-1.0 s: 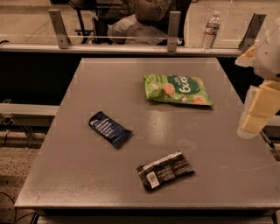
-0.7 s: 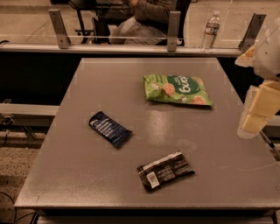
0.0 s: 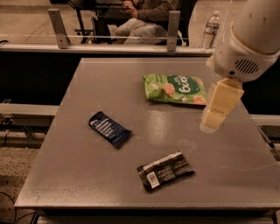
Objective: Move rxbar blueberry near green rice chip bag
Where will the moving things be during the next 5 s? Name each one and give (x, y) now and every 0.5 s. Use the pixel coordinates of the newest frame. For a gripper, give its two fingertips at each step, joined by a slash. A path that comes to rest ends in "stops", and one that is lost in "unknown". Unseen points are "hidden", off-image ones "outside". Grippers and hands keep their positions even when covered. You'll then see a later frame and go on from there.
blue rxbar blueberry bar: (110, 129) (110, 129) (110, 129) (110, 129) (110, 129) (110, 129) (112, 127) (116, 125) (119, 123) (140, 111) (163, 106)
robot gripper: (207, 130)/(207, 64) (173, 134)/(180, 73) (138, 138)/(152, 82) (111, 142)/(130, 91) (98, 145)/(118, 101) (98, 147)/(120, 111) (102, 143)/(120, 116) (108, 136)/(119, 119) (113, 128)/(117, 121) (133, 116)/(137, 109) (156, 111)/(160, 104)

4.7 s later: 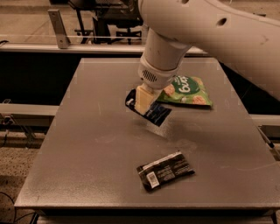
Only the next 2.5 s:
blue rxbar blueberry bar: (148, 108) (171, 105) (183, 105) (188, 105) (187, 108) (185, 113)
robot gripper: (140, 112)/(145, 106) (163, 110)/(167, 103) (175, 110)/(180, 103) (180, 109)/(185, 102) (174, 111)/(191, 93) (168, 115)/(196, 86)

